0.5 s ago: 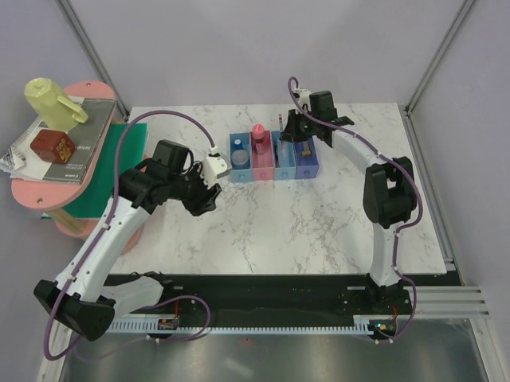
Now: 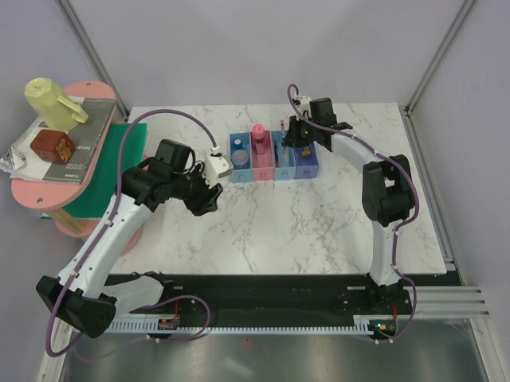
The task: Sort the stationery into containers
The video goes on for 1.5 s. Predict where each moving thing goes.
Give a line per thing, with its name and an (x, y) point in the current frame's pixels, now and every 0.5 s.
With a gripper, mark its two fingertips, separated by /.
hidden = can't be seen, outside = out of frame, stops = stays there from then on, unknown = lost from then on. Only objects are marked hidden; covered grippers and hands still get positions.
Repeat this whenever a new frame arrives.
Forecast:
red pen: (283, 135) (280, 154) stops
robot's left gripper: (210, 197)/(217, 208) (211, 196)/(219, 210) (202, 149)/(222, 173) (168, 142)/(193, 155)
robot's right gripper: (284, 144)/(285, 144) (280, 148)/(294, 144) (312, 135)/(335, 117) (360, 152)/(391, 132)

